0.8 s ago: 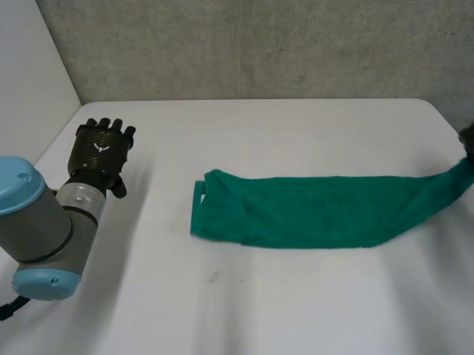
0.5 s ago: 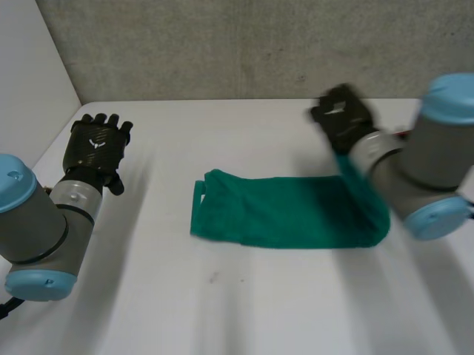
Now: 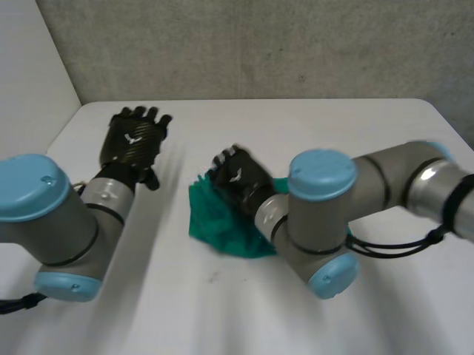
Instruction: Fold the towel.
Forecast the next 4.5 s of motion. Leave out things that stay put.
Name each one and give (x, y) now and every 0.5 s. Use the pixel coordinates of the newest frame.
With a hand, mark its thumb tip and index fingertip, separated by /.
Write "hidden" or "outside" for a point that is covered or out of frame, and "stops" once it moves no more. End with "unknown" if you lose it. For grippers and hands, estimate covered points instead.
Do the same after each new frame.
green towel: (273, 214) (273, 214) (274, 213) (268, 214) (254, 217) (248, 218) stops
left robot hand: (154, 187)/(168, 118) (170, 202)/(185, 134) (186, 218)/(201, 151) (189, 222)/(203, 154) (174, 209)/(183, 139) (204, 225)/(210, 156) (225, 214)/(234, 144) (219, 222)/(225, 157) (210, 229)/(214, 167) (205, 203)/(213, 135)
right robot hand: (218, 192)/(209, 176) (269, 211)/(258, 183) (321, 230)/(307, 190) (323, 243)/(305, 199) (252, 248)/(223, 213) (255, 238)/(233, 193) (299, 223)/(281, 164) (298, 225)/(275, 168) (287, 215)/(266, 161) (295, 189)/(280, 131)

